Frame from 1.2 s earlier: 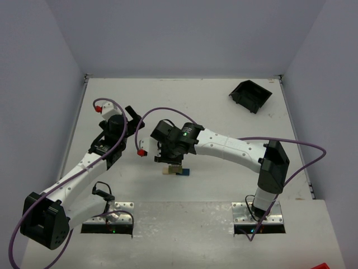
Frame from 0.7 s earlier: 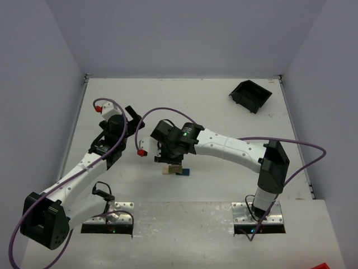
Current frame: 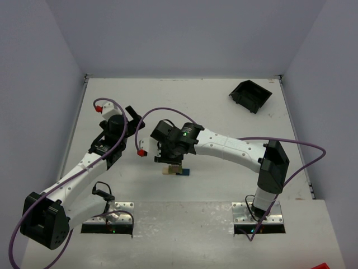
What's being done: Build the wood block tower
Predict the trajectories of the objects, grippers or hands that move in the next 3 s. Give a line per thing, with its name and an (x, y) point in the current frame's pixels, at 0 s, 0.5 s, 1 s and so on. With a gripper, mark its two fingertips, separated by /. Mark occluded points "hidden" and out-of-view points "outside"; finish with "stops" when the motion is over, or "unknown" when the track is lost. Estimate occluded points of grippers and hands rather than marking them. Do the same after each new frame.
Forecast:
robot's right gripper: (173, 162)/(173, 157) (173, 163)/(173, 157) (173, 166)/(174, 155) (172, 170)/(174, 149) (199, 127)/(215, 114) (235, 154)/(253, 160) (245, 146)/(261, 157)

